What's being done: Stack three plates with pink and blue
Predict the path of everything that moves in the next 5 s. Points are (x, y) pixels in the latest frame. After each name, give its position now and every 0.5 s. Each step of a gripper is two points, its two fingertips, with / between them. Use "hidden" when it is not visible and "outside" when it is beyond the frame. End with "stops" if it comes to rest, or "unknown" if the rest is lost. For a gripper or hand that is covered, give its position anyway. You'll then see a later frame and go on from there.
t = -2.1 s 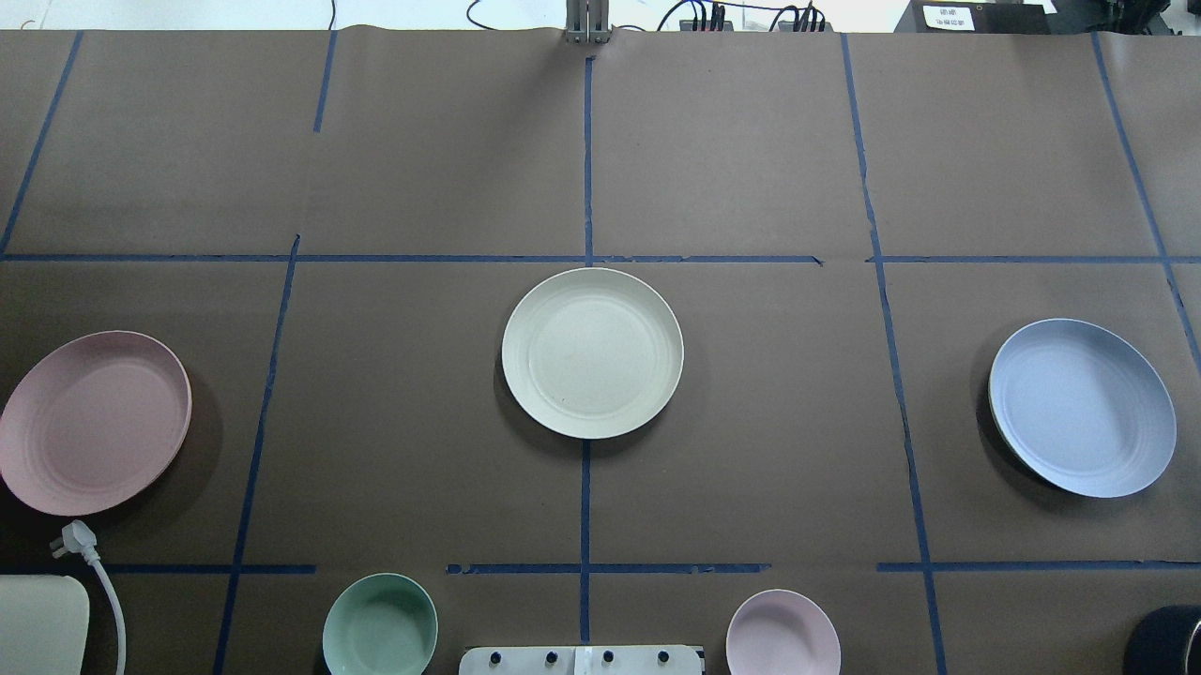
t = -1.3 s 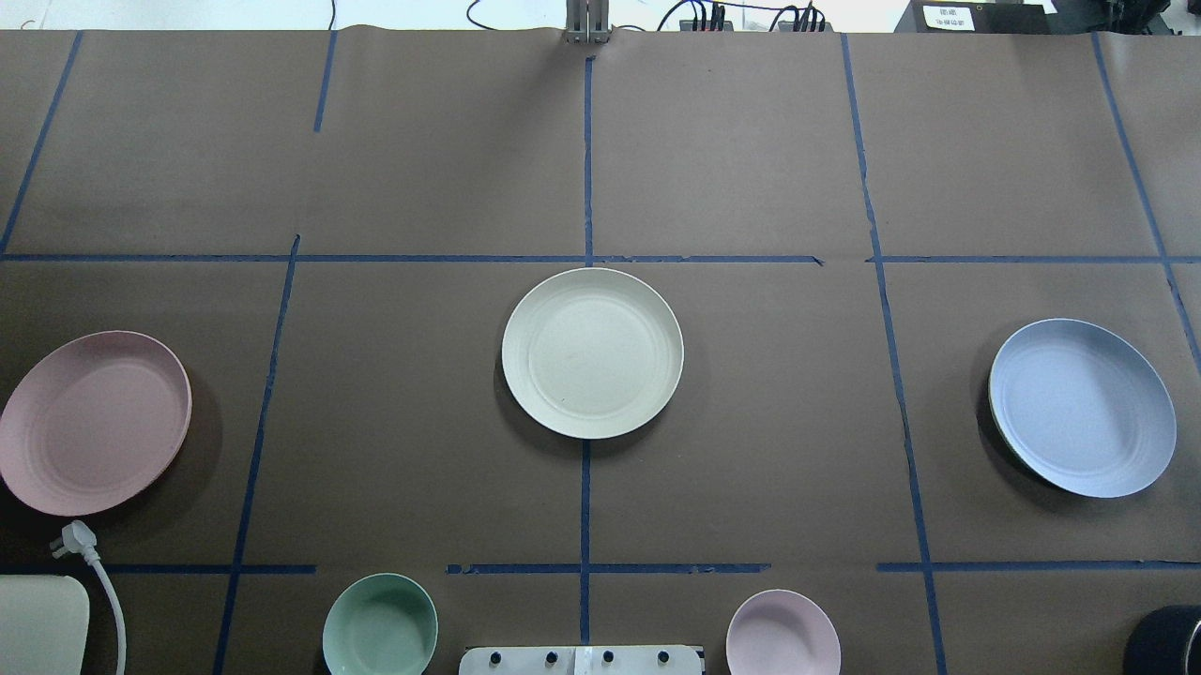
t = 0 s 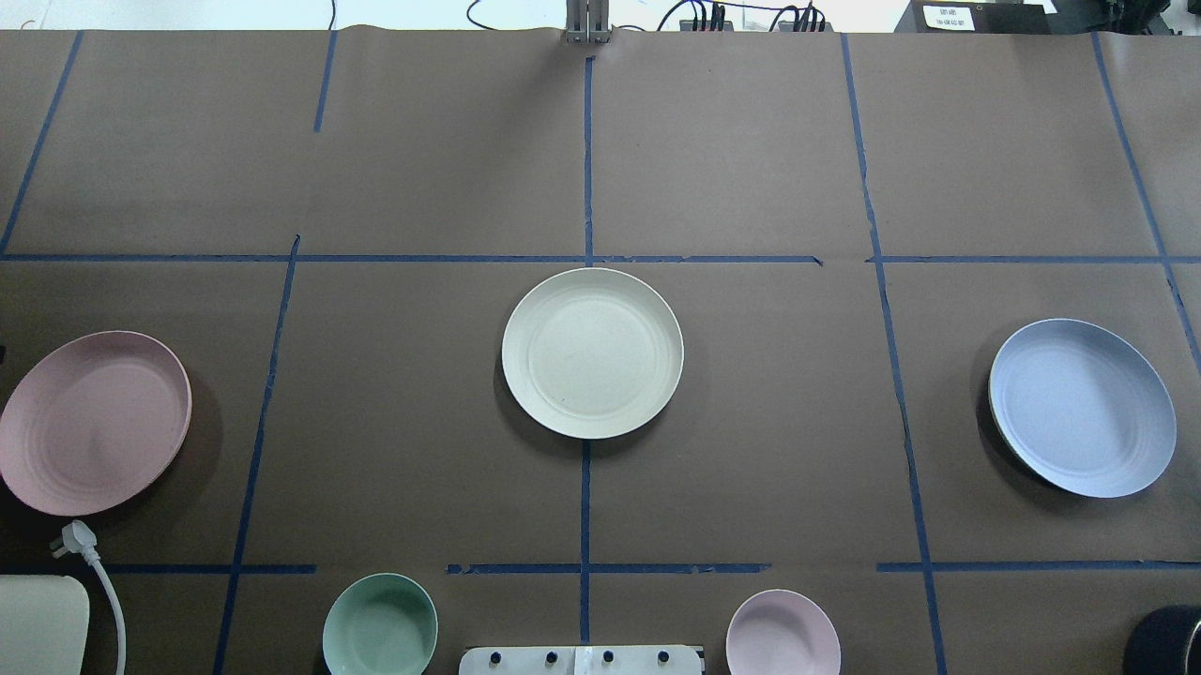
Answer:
pink plate: (94, 422) (94, 422) (103, 421) (169, 384) (292, 313) (433, 293) (572, 356) (591, 353) stops
left gripper: outside (39, 389)/(18, 405) (43, 406)/(29, 417) (93, 383)/(86, 391) (206, 325)/(200, 333) (348, 310)/(341, 318) (490, 370)/(484, 376) (525, 353)/(507, 370) (356, 294)/(349, 311) (21, 306)/(9, 319) outside

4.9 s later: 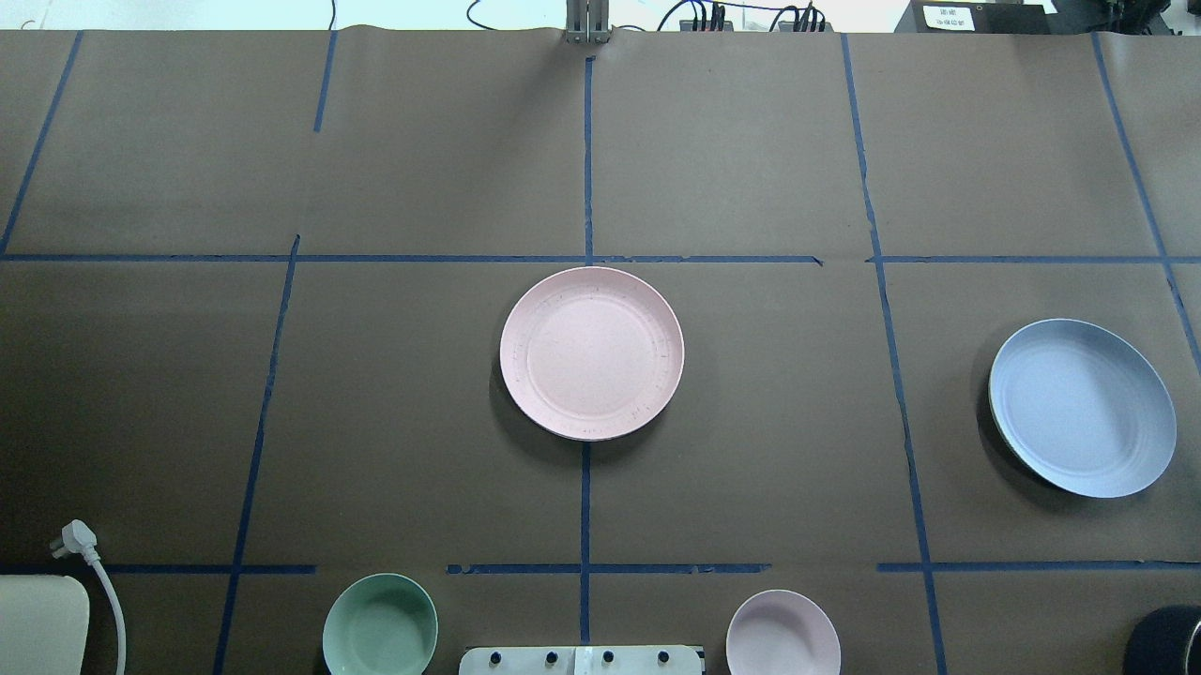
blue plate: (1083, 407) (1083, 407) (1083, 407) (1083, 407) (1081, 405) (1045, 382) (940, 353) (778, 344) (616, 335) (593, 351) (593, 351)
right gripper: outside outside (1189, 318)/(1198, 332) (1157, 360)/(1174, 374) (1140, 387)/(1155, 399) (1115, 369)/(1123, 377) (1018, 343)/(1026, 351) (854, 332)/(862, 341) (690, 322)/(697, 331) (657, 323)/(671, 342) (715, 281)/(726, 303)

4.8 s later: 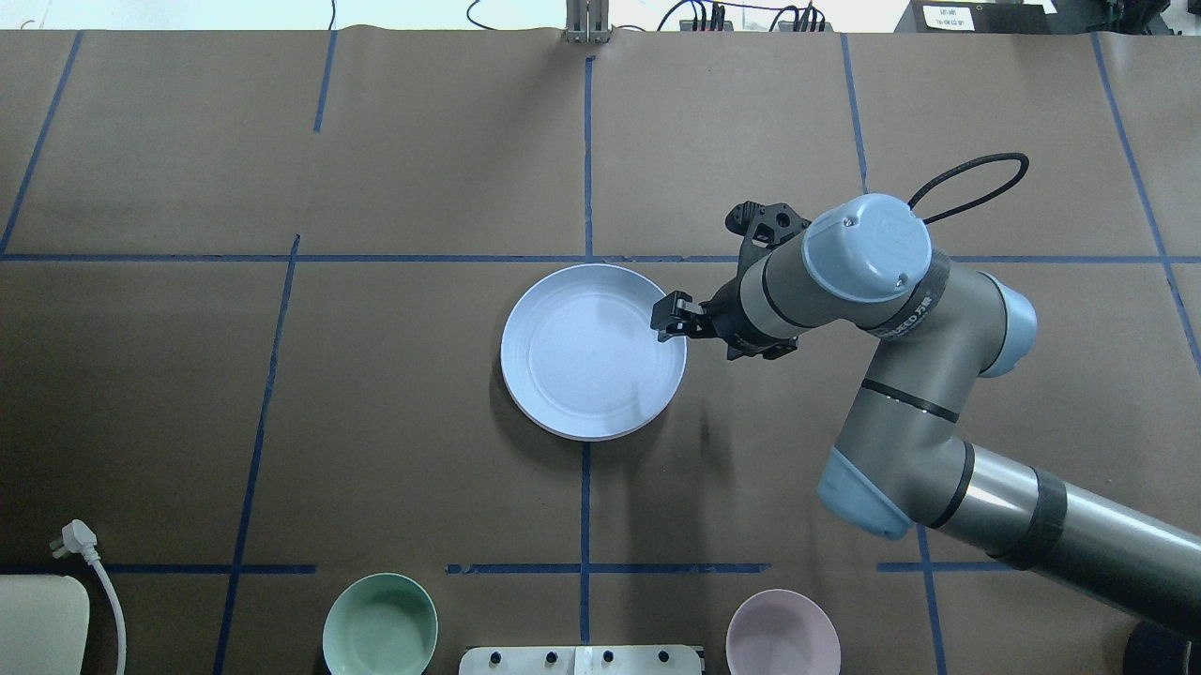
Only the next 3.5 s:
right gripper: (653, 315)/(664, 336) (785, 241)/(797, 265) outside outside outside outside outside outside

